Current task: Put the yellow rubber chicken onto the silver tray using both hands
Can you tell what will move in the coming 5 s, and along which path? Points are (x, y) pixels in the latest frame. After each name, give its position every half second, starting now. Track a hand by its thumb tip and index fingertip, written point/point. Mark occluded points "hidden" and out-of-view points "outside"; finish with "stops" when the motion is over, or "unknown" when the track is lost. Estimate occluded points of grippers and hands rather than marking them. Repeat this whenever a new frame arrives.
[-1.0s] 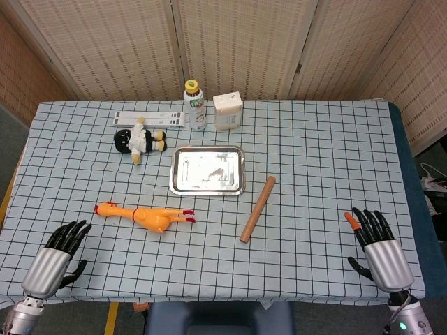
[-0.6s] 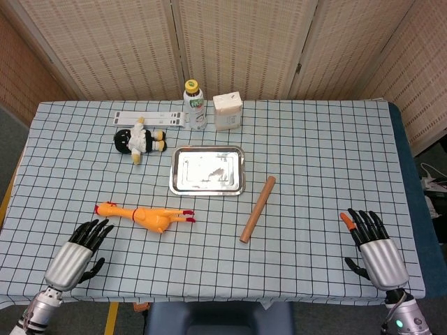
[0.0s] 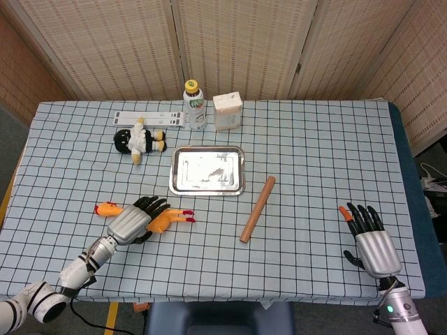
yellow rubber chicken: (147, 217) (143, 211) (145, 205) (145, 205) (155, 209) (167, 214) (174, 218) (178, 222) stops
left robot hand: (151, 232)/(170, 205) (149, 228)/(168, 199) (133, 219)/(148, 192) (128, 212)/(138, 195) (137, 213)/(145, 199) (148, 218)/(156, 204) (155, 221)/(164, 207) (159, 224)/(169, 210) (159, 224)/(169, 210) (158, 222)/(167, 209) (159, 220)/(168, 208)
right robot hand: (344, 251)/(340, 207) (348, 249)/(344, 204) (346, 251)/(343, 207) (346, 252)/(342, 207) (332, 252)/(326, 206) (290, 250)/(279, 205) (226, 249)/(210, 205) (196, 242)/(183, 206) (192, 237)/(182, 207) (199, 241)/(182, 202) (200, 243)/(182, 200)

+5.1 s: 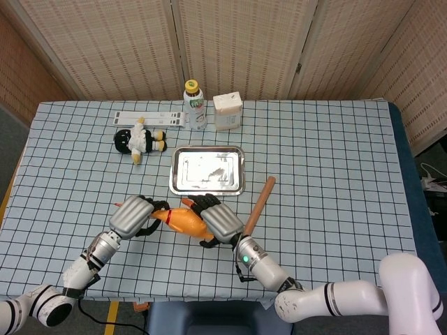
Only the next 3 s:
yellow rubber chicken: (177, 221) (177, 219) (178, 217) (181, 209) (193, 188) (201, 168) (205, 164)
left robot hand: (159, 220)/(168, 207) (159, 219)/(168, 207) (159, 216)/(168, 204) (159, 210)/(167, 198) (171, 190)/(177, 177) (182, 172)/(188, 154) (187, 170)/(194, 142)
right robot hand: (200, 243)/(182, 200) (196, 238)/(183, 205) (198, 236)/(187, 202) (215, 234)/(200, 186) (251, 226)/(237, 178) (269, 211)/(258, 163) (272, 204)/(262, 156)

